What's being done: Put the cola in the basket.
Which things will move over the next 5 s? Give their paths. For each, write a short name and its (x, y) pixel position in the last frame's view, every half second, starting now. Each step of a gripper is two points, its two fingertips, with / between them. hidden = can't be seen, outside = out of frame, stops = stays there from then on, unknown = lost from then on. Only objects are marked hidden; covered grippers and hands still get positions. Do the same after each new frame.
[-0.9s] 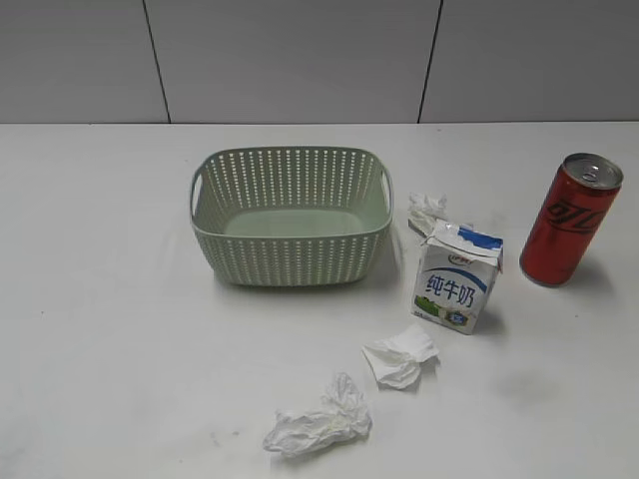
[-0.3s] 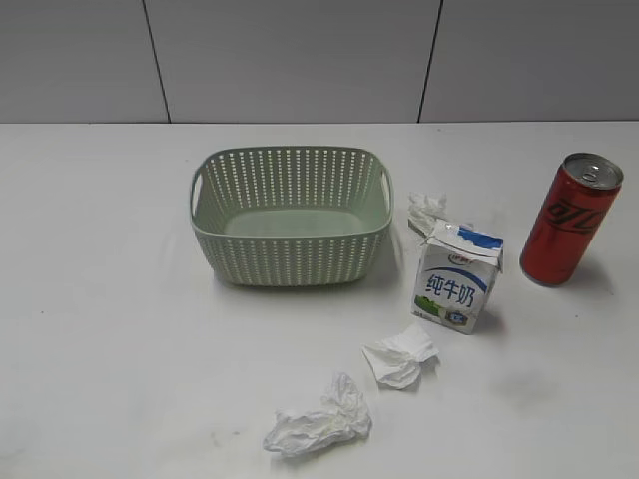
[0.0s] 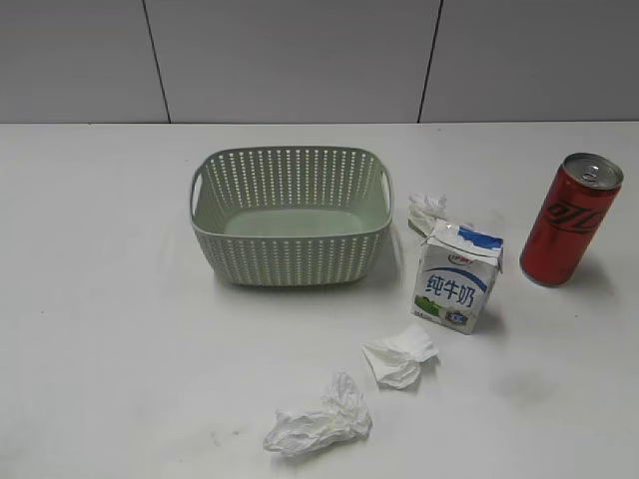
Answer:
red cola can: (569, 221) (569, 221) (569, 221) (569, 221) (569, 221) (569, 221) (571, 225) (507, 216) (422, 203) (337, 189) (311, 187)
robot's right gripper: outside outside outside (591, 166)/outside (559, 170)/(622, 168) (545, 203)/(603, 202) (550, 205)/(600, 204) (549, 112)/(601, 110) (390, 36)/(441, 26) (288, 160)/(332, 139) (288, 199)/(327, 177)

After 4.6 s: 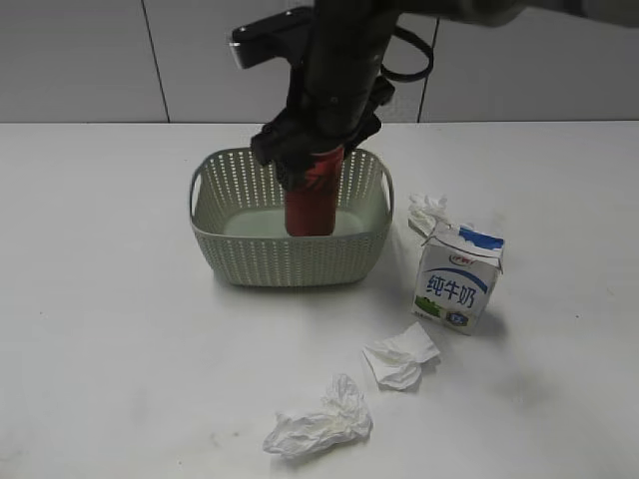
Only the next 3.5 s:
robot's right gripper: (290, 182)/(331, 161) (288, 199)/(327, 178) (268, 138)/(322, 112) (414, 30)/(471, 20) (620, 40)/outside outside outside outside

